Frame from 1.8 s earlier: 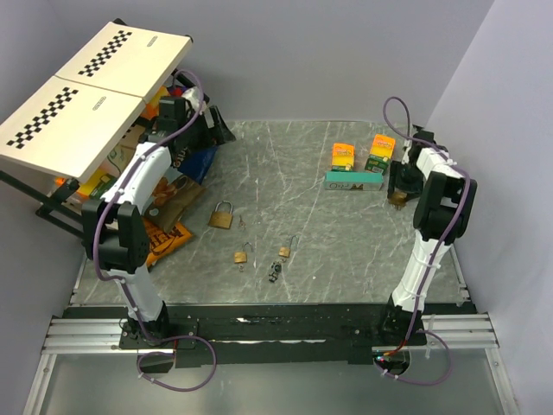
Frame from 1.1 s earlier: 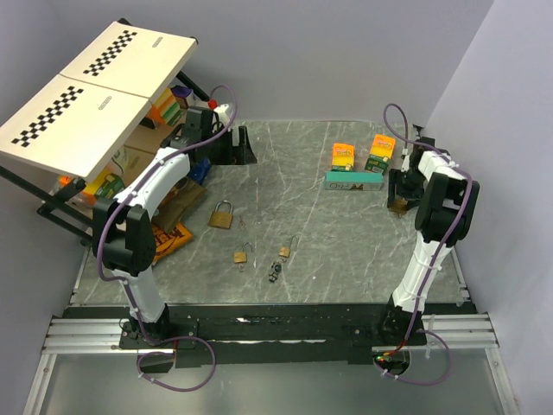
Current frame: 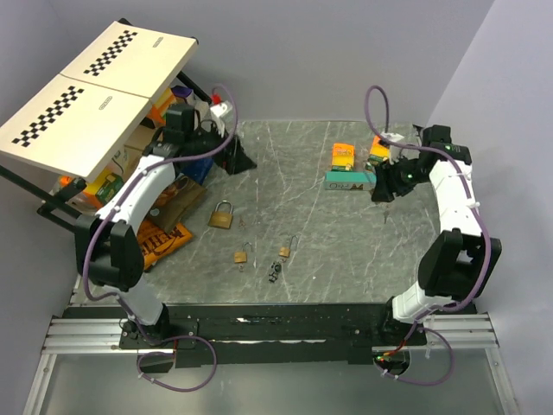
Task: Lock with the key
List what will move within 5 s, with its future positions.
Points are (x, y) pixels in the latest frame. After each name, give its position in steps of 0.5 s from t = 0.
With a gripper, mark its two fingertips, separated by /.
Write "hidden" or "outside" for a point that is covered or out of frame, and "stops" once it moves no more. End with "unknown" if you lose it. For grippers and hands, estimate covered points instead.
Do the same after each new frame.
large long-shackle brass padlock: hidden (314, 207) (309, 212) (305, 216) (304, 213) (302, 203) (300, 188) (301, 175) stops
silver keys on ring: (386, 213) (332, 229) (327, 233) (325, 236) (326, 237) hidden (322, 194) (325, 189) hidden hidden hidden
robot's left gripper: (244, 150)/(256, 166) (272, 180)/(271, 209) (286, 193)/(284, 212) (292, 201)/(290, 211) (286, 207)/(285, 214) (286, 211)/(285, 211) (280, 188)/(280, 188) (279, 174)/(279, 174) (282, 177)/(282, 178) stops
robot's right gripper: (372, 199)/(384, 191) (324, 224)/(327, 207) (315, 235)/(315, 216) (315, 235)/(315, 217) (315, 236)/(315, 217) (315, 236)/(314, 217) (320, 213)/(329, 181) (318, 203)/(329, 171) (309, 200)/(312, 180) (308, 193)/(308, 188) (303, 195)/(304, 190)

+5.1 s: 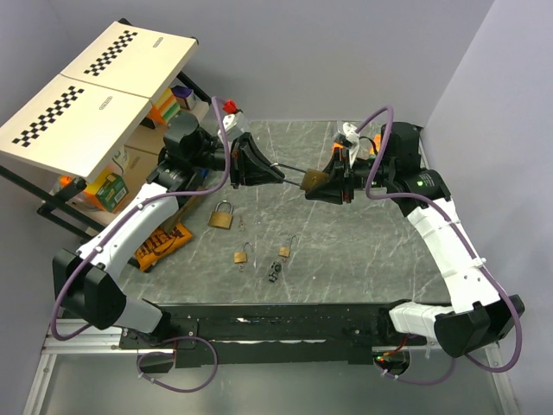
large long-shackle brass padlock: (305, 177) (300, 173) (297, 171) (296, 175) (292, 182) (291, 188) (292, 194) (292, 195) (294, 197) (293, 198) (292, 185)
silver keys on ring: hidden hidden hidden hidden (310, 196) (311, 200) (312, 206) (316, 210) (315, 214) stops
robot's left gripper: (285, 179)/(284, 180) (283, 177)/(283, 178) (283, 177)/(283, 177) (281, 177)/(280, 178) (274, 183)/(274, 184) (272, 187)/(272, 187) (275, 192)/(275, 193) (275, 194)/(275, 194) (276, 194)/(276, 195) (280, 198)/(280, 198) (276, 164)/(281, 181)
robot's right gripper: (303, 194)/(303, 189) (296, 189)/(296, 184) (293, 188)/(293, 183) (292, 191)/(292, 186) (310, 206)/(313, 184) (313, 210)/(317, 192) (311, 205)/(313, 195) (311, 203)/(311, 201) (307, 214)/(309, 195) (299, 215)/(298, 200) (296, 201)/(298, 197)

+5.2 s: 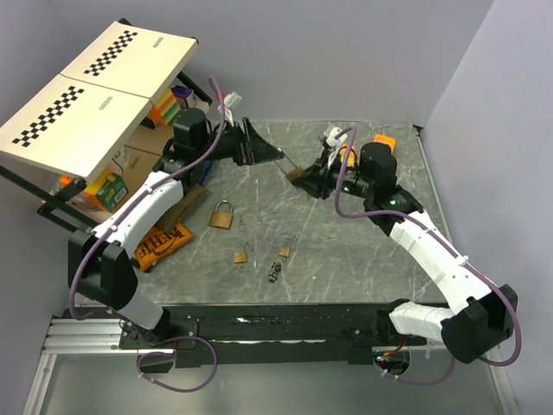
large long-shackle brass padlock: (291, 169) (288, 143) (290, 142) (284, 139) (279, 139) (277, 141) (271, 149) (272, 151) (274, 151) (273, 146) (265, 139)
silver keys on ring: hidden hidden (301, 177) hidden (286, 176) (284, 175) (281, 173) (280, 177) (285, 172) (286, 171) (286, 180)
robot's left gripper: (273, 155)/(283, 154) (279, 151)/(291, 143) (279, 151)/(289, 142) (282, 152)/(292, 144) (284, 151)/(293, 142) (282, 150)/(291, 142) (273, 156)/(281, 147) (275, 158)/(283, 149) (276, 159)/(284, 149) (276, 153)/(285, 142) (263, 136)/(273, 126)
robot's right gripper: (292, 179)/(295, 175) (286, 156)/(290, 153) (289, 154)/(293, 151) (282, 151)/(286, 149) (277, 151)/(281, 149) (274, 152)/(283, 148) (284, 164)/(297, 155) (280, 174)/(288, 168) (282, 170)/(282, 169) (285, 166)/(285, 166) (287, 185)/(287, 185)

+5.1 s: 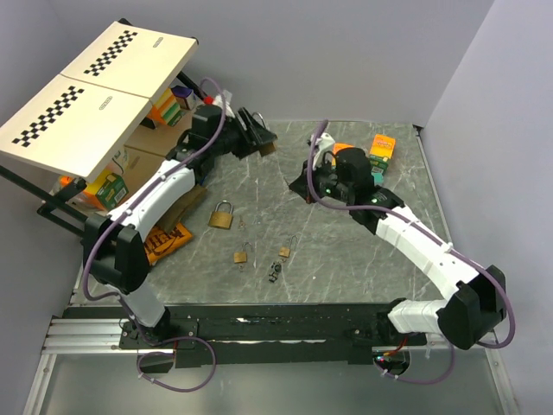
large long-shackle brass padlock: (264, 139) (265, 177) (267, 214) stops
silver keys on ring: (287, 182) (286, 198) (284, 214) (285, 217) (286, 219) (287, 220) (290, 222) (290, 222) (291, 222) hidden hidden
robot's left gripper: (264, 146)/(276, 137) (266, 211)/(282, 207) (261, 226)/(277, 222) (262, 222)/(278, 218) (262, 222)/(278, 220) (259, 222)/(278, 219) (258, 221)/(280, 217) (253, 186)/(281, 182) (217, 161)/(245, 158) (212, 166)/(241, 169) (219, 168)/(246, 167)
robot's right gripper: (291, 185)/(291, 185) (296, 201)/(296, 201) (288, 216)/(288, 216) (289, 215)/(289, 215) (289, 216)/(289, 216) (290, 215)/(290, 215) (291, 219)/(292, 219) (287, 208)/(302, 208) (300, 217)/(316, 212) (283, 245)/(300, 240) (275, 254)/(292, 249)

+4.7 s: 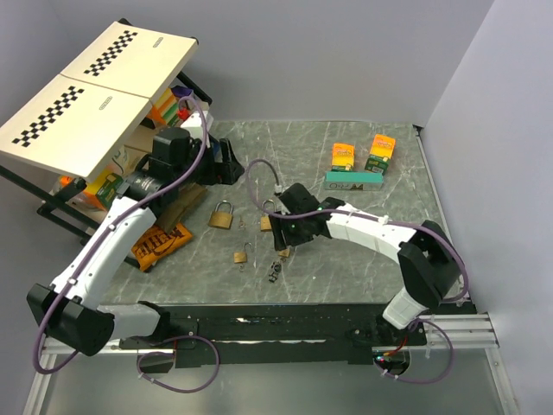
small brass padlock: (286, 249) (287, 250) (289, 251) hidden hidden hidden (304, 244) (301, 251) (299, 251) stops
key with black-and-white figurine keychain: (275, 271) (275, 270) (277, 267) (288, 263) (305, 259) (308, 251) (308, 257) (311, 271) (310, 270) (308, 268) (304, 264)
robot's left gripper: (215, 167)/(243, 169) (219, 164)/(246, 163) (224, 163)/(250, 161) (231, 164)/(256, 163) (232, 170)/(254, 167) (256, 192)/(270, 187) (288, 212)/(299, 212) (283, 219)/(286, 231) (284, 231)/(281, 246) (287, 239)/(284, 249) (287, 243)/(287, 243)
robot's right gripper: (277, 248)/(293, 243) (275, 257)/(292, 252) (281, 255)/(292, 251) (303, 256)/(313, 252) (307, 249)/(315, 242) (306, 243)/(312, 233) (304, 250)/(308, 238) (304, 262)/(305, 249) (304, 263)/(303, 250) stops

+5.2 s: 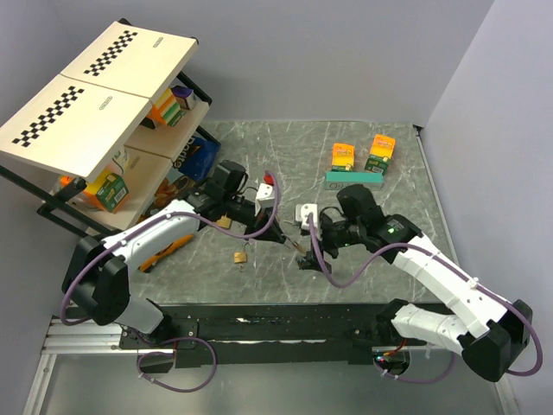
small brass padlock: (297, 246) (297, 230) (297, 214) (297, 209) (296, 210) (298, 211) (300, 210) (295, 208) (295, 205) (295, 206) (293, 211)
key with black-and-white figurine keychain: (303, 262) (306, 248) (308, 233) (308, 227) (304, 228) (300, 227) (299, 226) (299, 220) (305, 219) (303, 220) (303, 229)
robot's left gripper: (284, 240)/(284, 240) (281, 212)/(281, 213) (284, 205)/(284, 205) (284, 204)/(284, 204) (284, 205)/(284, 205) (289, 209)/(289, 209) (292, 208)/(292, 208) (281, 202)/(281, 202) (284, 199)/(284, 199) (284, 199)/(284, 199) (283, 205)/(283, 205)
robot's right gripper: (301, 265)/(301, 235) (307, 240)/(314, 210) (301, 227)/(304, 207) (296, 225)/(297, 212) (295, 222)/(295, 215) (294, 220)/(295, 214) (294, 219)/(295, 216) (301, 226)/(305, 204) (299, 219)/(301, 203) (297, 211)/(297, 210) (295, 218)/(295, 215)

